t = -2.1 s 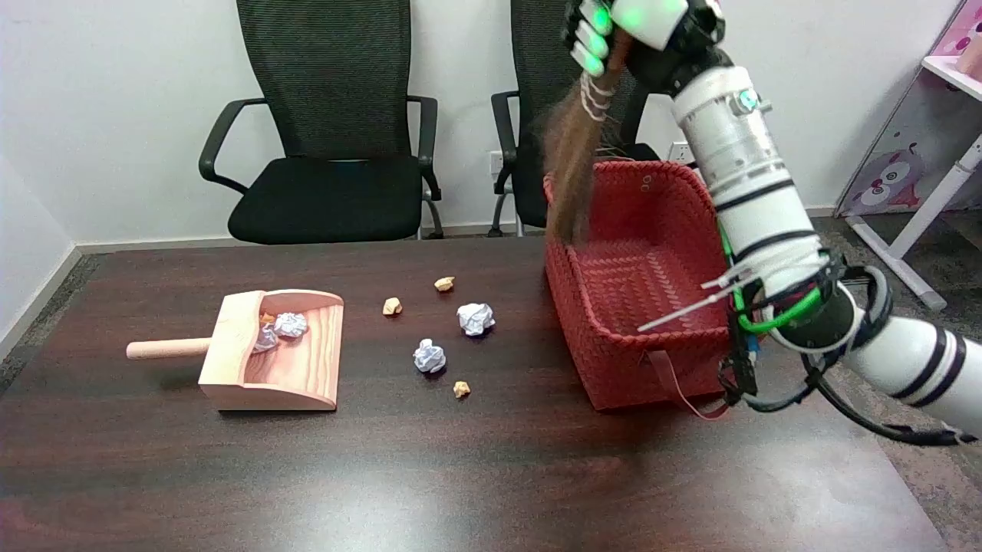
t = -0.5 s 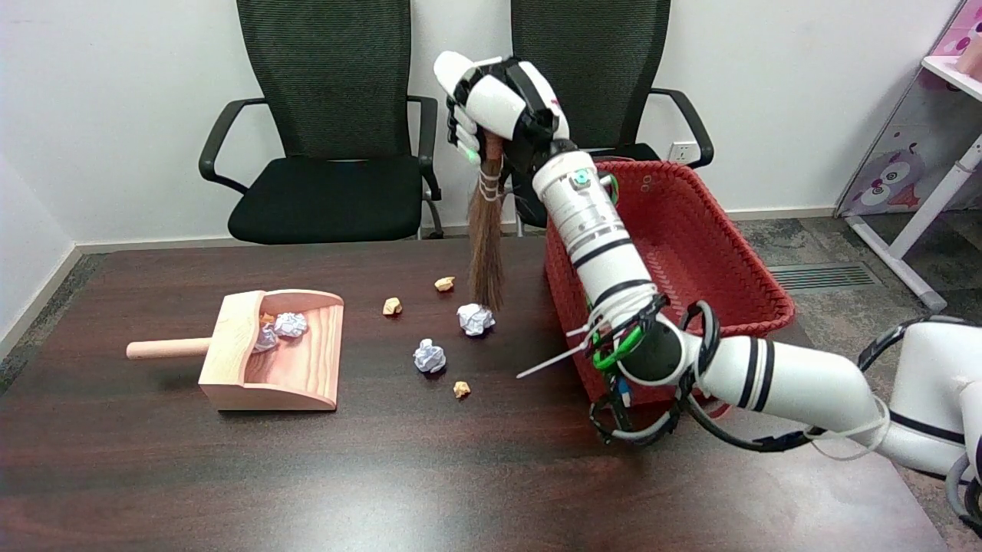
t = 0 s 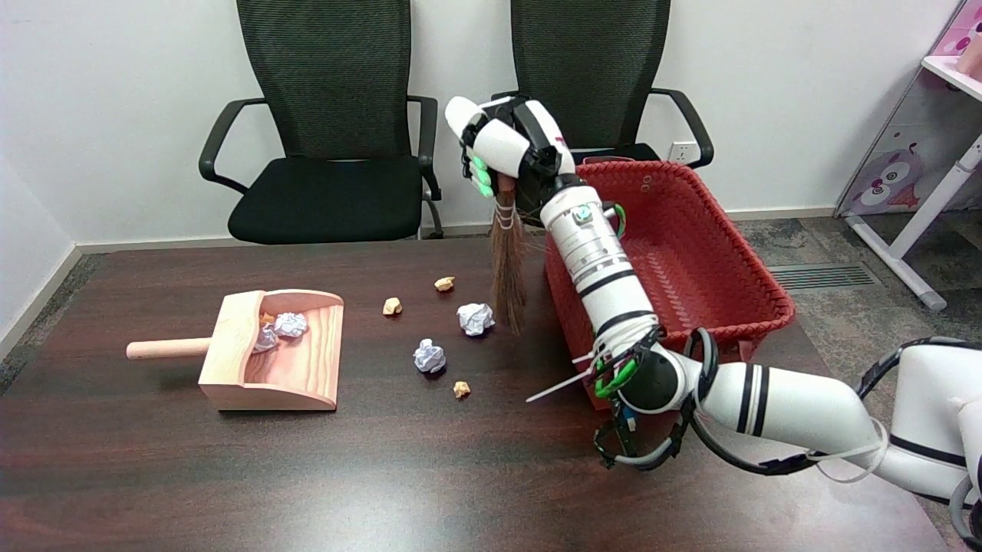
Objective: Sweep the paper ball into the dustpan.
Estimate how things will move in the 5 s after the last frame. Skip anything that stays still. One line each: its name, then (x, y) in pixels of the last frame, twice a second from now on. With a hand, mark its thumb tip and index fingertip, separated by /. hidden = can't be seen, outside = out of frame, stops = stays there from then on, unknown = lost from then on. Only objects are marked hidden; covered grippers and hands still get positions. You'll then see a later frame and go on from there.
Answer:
brown straw hand broom: (508, 250) (505, 267) (494, 293) (476, 298) (458, 304) (431, 317) (386, 318) (337, 315) (310, 304) (311, 286) (343, 297)
crumpled white paper ball: (476, 319) (476, 319) (476, 319) (472, 321) (469, 323) hidden hidden hidden hidden (321, 383) (321, 383)
crumpled white paper ball: (430, 357) (430, 357) (430, 357) (430, 357) (430, 357) (421, 360) (390, 380) (355, 406) (355, 412) (368, 403) (368, 403)
small orange paper scrap: (393, 307) (393, 307) (393, 307) (393, 307) (393, 307) (392, 307) (359, 321) (318, 339) (302, 347) hidden (308, 347)
small orange paper scrap: (443, 284) (443, 284) (443, 284) hidden hidden hidden hidden hidden hidden hidden (321, 356)
five-fingered robot hand: (465, 135)/(474, 158) (424, 175)/(439, 196) (388, 224)/(411, 241) (364, 234)/(388, 248) (339, 243)/(365, 256) (312, 239)/(337, 255) (291, 215)/(314, 232) (272, 186)/(291, 204) (261, 157)/(281, 178) (255, 138)/(278, 161) (275, 152)/(299, 179)

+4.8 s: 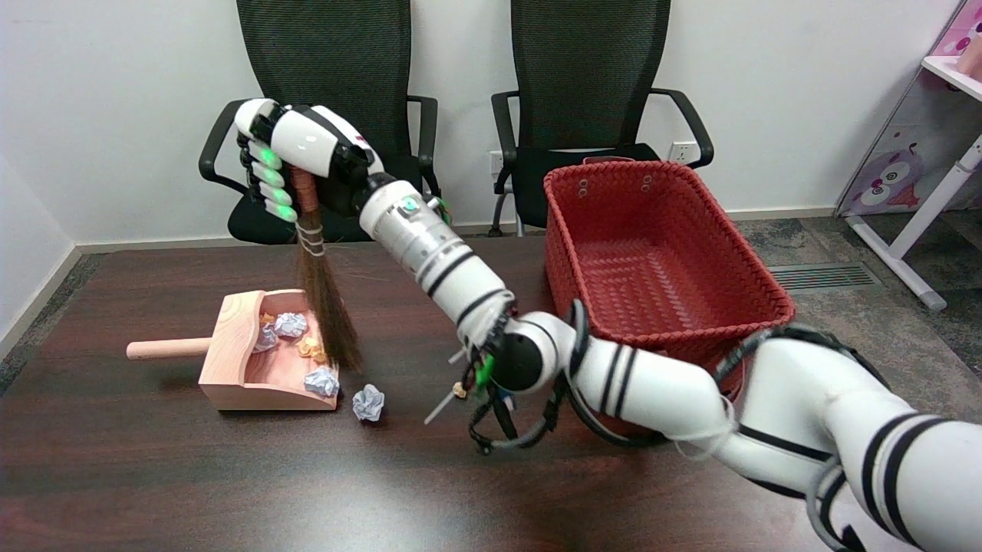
brown straw hand broom: (321, 279) (378, 320) (438, 349) (478, 375) (466, 389) (427, 392) (399, 379) (374, 354) (336, 331) (316, 305) (357, 289)
crumpled white paper ball: (321, 383) (321, 383) (321, 383) (321, 383) (321, 383) (321, 383) (321, 383) (316, 380) (279, 370) stops
crumpled white paper ball: (368, 403) (368, 403) (368, 403) (368, 403) (368, 403) (368, 403) (368, 403) (342, 388) (307, 376) stops
small orange paper scrap: (460, 389) (460, 389) (460, 389) (460, 389) hidden hidden hidden hidden hidden (324, 368) (324, 368)
five-fingered robot hand: (250, 135)/(276, 161) (315, 180)/(336, 207) (379, 232)/(399, 258) (408, 271)/(429, 292) (390, 278)/(409, 300) (356, 276)/(373, 298) (345, 254)/(358, 282) (362, 210)/(361, 235) (376, 193)/(376, 213) (397, 167)/(397, 192) (394, 142)/(399, 171)

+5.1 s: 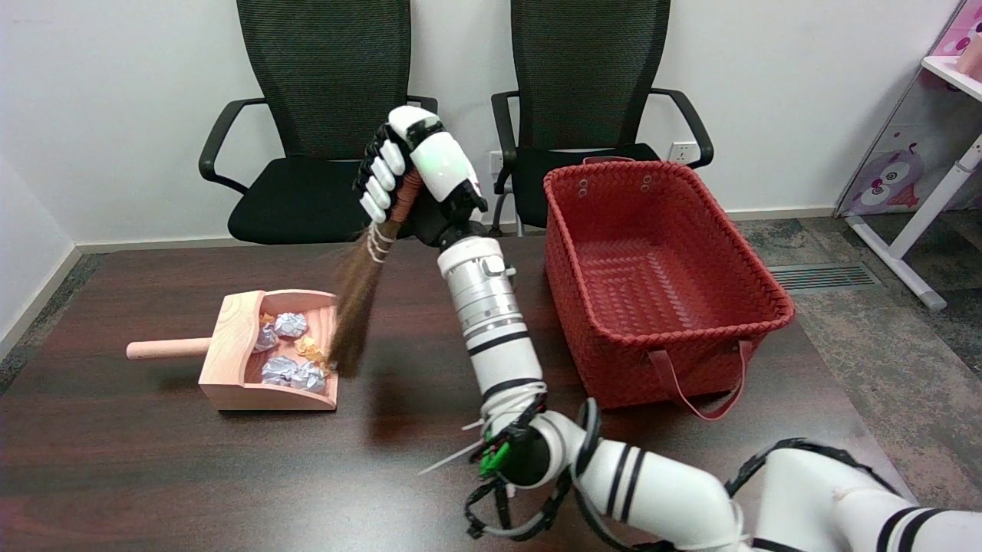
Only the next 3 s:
brown straw hand broom: (365, 285) (404, 302) (381, 335) (327, 374) (278, 397) (255, 384) (250, 346)
crumpled white paper ball: (308, 377) (308, 377) (308, 377) (308, 377) hidden hidden (282, 377)
small orange paper scrap: (305, 345) (305, 345) (305, 345) (305, 345) hidden hidden (276, 351)
small orange paper scrap: (315, 356) (315, 356) (315, 356) (315, 356) hidden hidden (290, 348)
small orange paper scrap: (324, 368) (324, 368) (324, 368) (324, 368) hidden hidden (273, 365)
five-fingered robot hand: (393, 136)/(399, 167) (347, 182)/(363, 213) (270, 248)/(293, 272) (207, 286)/(229, 305) (175, 273)/(197, 299) (178, 240)/(200, 269) (204, 192)/(226, 225)

